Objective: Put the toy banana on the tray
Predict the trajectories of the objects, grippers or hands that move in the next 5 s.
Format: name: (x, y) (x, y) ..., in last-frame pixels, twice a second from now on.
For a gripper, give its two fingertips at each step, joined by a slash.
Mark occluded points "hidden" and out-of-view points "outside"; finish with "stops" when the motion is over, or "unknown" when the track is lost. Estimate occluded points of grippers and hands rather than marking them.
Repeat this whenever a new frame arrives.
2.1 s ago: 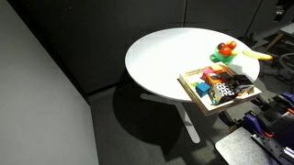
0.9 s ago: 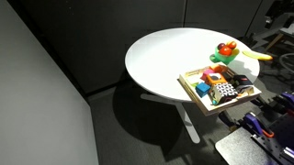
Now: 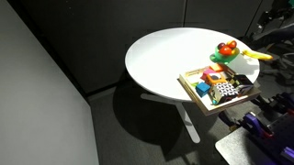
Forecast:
yellow toy banana: (257, 55) (257, 55) (257, 55) (257, 55) (257, 55) (257, 55) (257, 55) (257, 55) (257, 55) (258, 55) (263, 49)
gripper: (277, 29)/(261, 33) (275, 29)/(262, 34) (272, 31)/(262, 37) (270, 34)/(261, 39) (270, 34)/(261, 40) (268, 39)/(260, 44) (265, 44)/(257, 49) (262, 49)/(254, 54) (260, 51)/(253, 56) (257, 54)/(254, 56) (261, 47)/(257, 49)

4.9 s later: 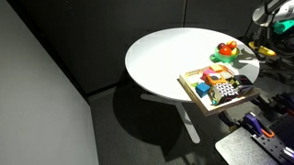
yellow toy banana: (262, 50) (266, 42) (270, 39) (267, 43) (264, 46) (262, 47) (260, 49) (253, 55) (246, 61) (237, 64) (232, 66)
gripper: (260, 48)/(257, 51) (264, 41)/(261, 43) (268, 38)/(264, 40) (267, 41)/(262, 43) (262, 44)/(256, 45) (260, 45)/(254, 46) (260, 46)/(253, 47) (250, 52)/(244, 54) (243, 59)/(238, 62) (236, 62)/(232, 66) (231, 65)/(229, 70)

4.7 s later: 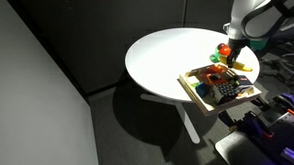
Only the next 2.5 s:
yellow toy banana: (235, 65) (230, 67) (226, 70) stops
gripper: (233, 63)/(231, 67) (231, 64)/(229, 71) (234, 61)/(231, 72) (242, 59)/(236, 69) (250, 58)/(242, 66) (251, 51)/(240, 59)

